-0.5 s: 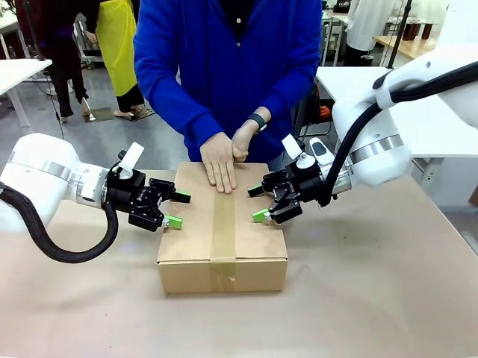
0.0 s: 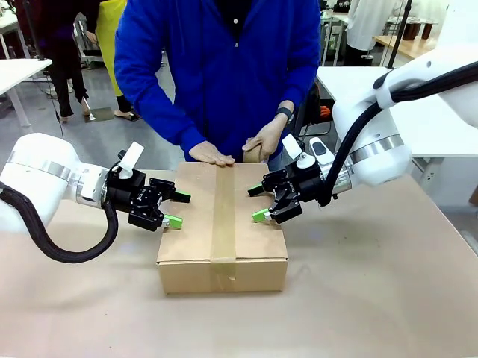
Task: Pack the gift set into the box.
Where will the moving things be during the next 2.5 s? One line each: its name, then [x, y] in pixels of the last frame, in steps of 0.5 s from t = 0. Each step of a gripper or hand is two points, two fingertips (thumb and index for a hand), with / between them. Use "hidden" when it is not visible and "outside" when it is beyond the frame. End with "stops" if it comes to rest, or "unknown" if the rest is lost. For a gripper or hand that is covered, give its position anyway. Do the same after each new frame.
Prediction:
hand on the left: [230, 157]/[233, 162] [193, 163]/[190, 170] [178, 169]/[173, 178] outside outside outside
hand on the right: [243, 148]/[261, 160] [258, 162]/[267, 172] [266, 171]/[272, 181] [273, 174]/[280, 183] [273, 176]/[280, 185] [280, 179]/[287, 189]
robot's left gripper: [181, 225]/[190, 200] [178, 222]/[188, 198] [96, 203]/[116, 168] [54, 177]/[72, 142] [63, 181]/[82, 145] [63, 181]/[82, 145]
robot's right gripper: [249, 195]/[252, 218] [248, 195]/[253, 216] [312, 147]/[321, 168] [355, 152]/[355, 171] [346, 151]/[348, 171] [346, 151]/[348, 171]

